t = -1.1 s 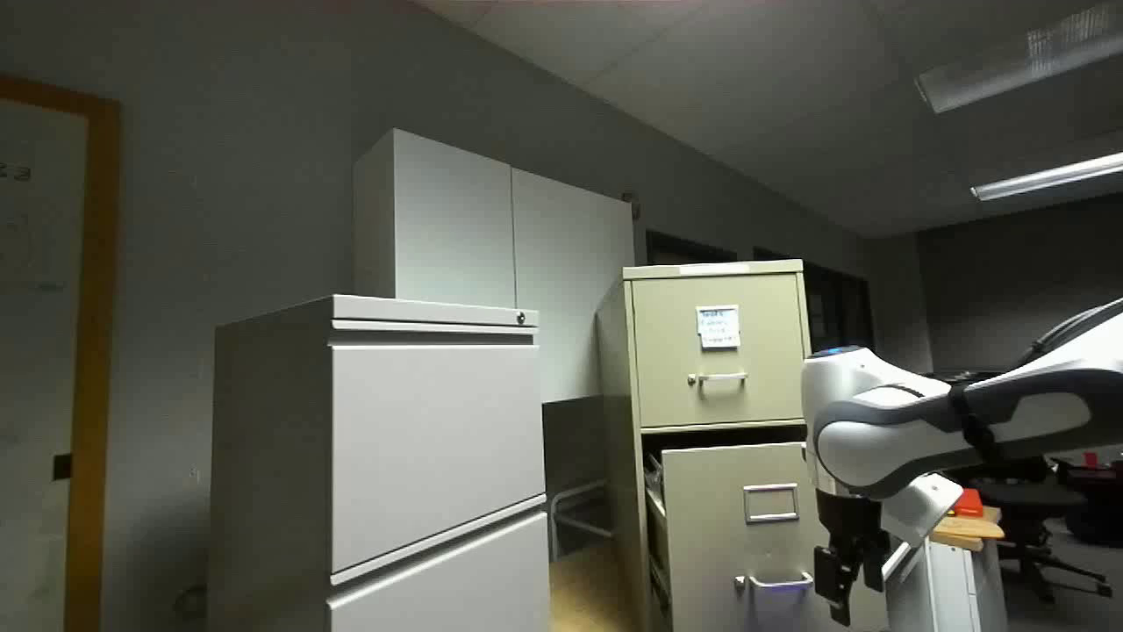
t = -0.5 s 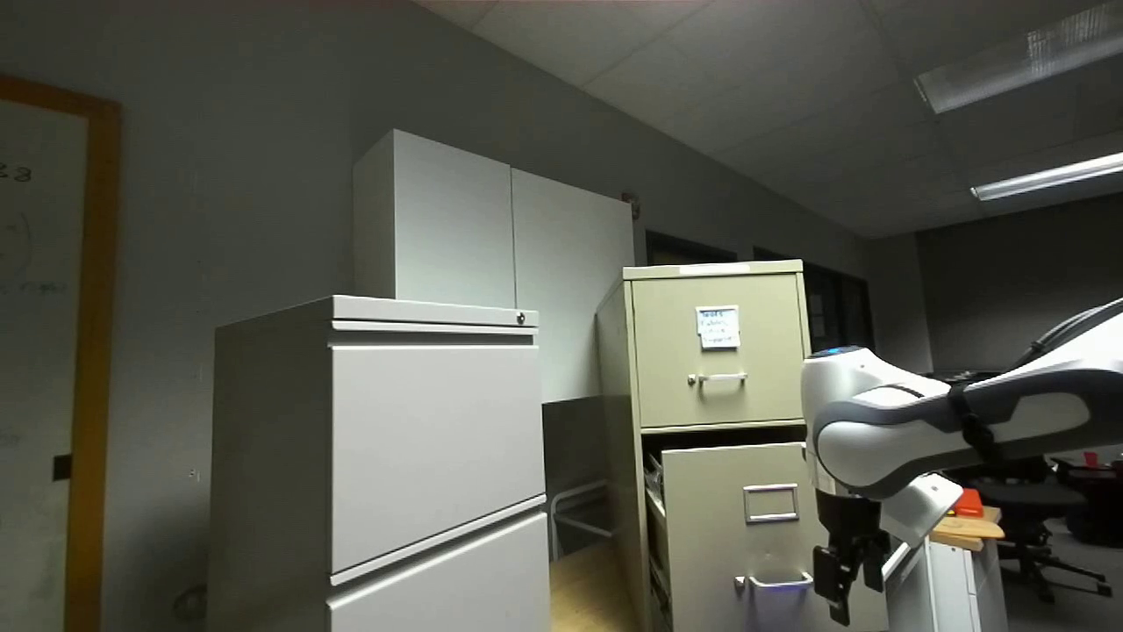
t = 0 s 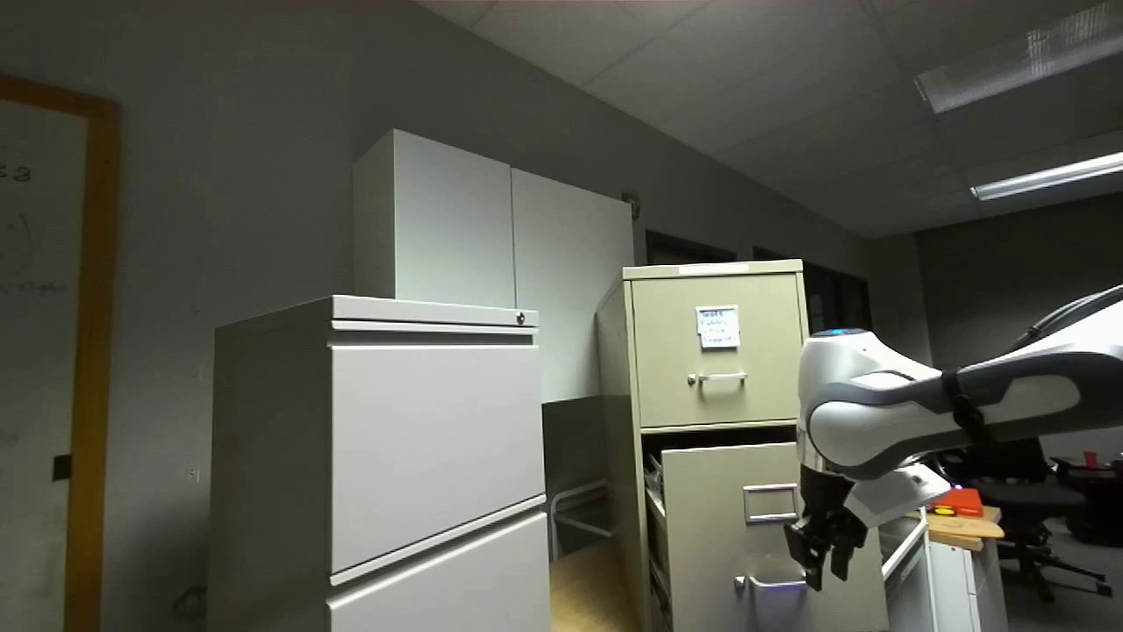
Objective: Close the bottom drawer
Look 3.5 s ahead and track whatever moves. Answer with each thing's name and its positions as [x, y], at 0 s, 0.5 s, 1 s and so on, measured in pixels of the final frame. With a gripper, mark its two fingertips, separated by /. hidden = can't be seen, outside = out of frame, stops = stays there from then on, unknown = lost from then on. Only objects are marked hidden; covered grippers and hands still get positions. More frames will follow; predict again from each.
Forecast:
beige filing cabinet drawer: [770, 541] [766, 537] [762, 533] [753, 526] [743, 516] [736, 510] stops
gripper: [848, 581]/[822, 591] [773, 524]/[772, 524] [749, 504]/[749, 504] [733, 491]/[732, 491] [717, 476]/[717, 476] [708, 467]/[707, 467] stops

